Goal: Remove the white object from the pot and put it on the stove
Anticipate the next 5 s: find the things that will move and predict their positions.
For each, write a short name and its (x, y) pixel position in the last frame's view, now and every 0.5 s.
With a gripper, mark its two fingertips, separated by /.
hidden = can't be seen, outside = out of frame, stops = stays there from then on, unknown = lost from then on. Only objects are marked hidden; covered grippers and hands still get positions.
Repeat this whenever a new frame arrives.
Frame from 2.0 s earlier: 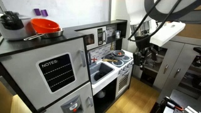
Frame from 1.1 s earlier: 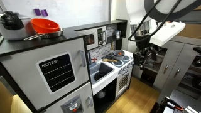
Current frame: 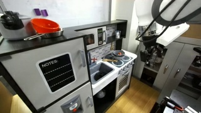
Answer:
gripper: (159, 57)/(149, 65) (159, 43)/(151, 50) (154, 41)/(146, 45) (152, 39)/(145, 43) (140, 31)/(136, 36) (128, 37)/(125, 41) (127, 45)/(123, 48) (128, 47)/(123, 50) (128, 47)/(123, 50) (131, 49)/(127, 52) (128, 49)/(124, 52)

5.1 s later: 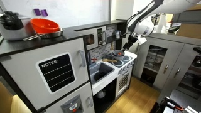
gripper: (128, 49)/(124, 52) (125, 49)/(121, 52) (121, 50)/(118, 52) (119, 52)/(117, 53) (120, 53)/(116, 55) (120, 53)/(116, 55) (122, 53)/(118, 54) (122, 54)/(119, 54) (123, 53)/(120, 54) stops

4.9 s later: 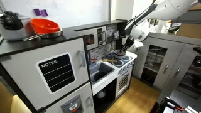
white bottle with red cap: (120, 55) (120, 55) (120, 54) (120, 52) (119, 49) (117, 51) (115, 56) (114, 60) stops
gripper: (124, 51)/(121, 52) (123, 53)/(120, 54) (121, 53)/(119, 53) (121, 51)/(119, 52) (121, 46)/(119, 47) (117, 48)/(115, 48) (116, 54)/(114, 55) (114, 59)/(112, 59) (116, 60)/(112, 61) (117, 58)/(111, 60) (116, 55)/(110, 58)

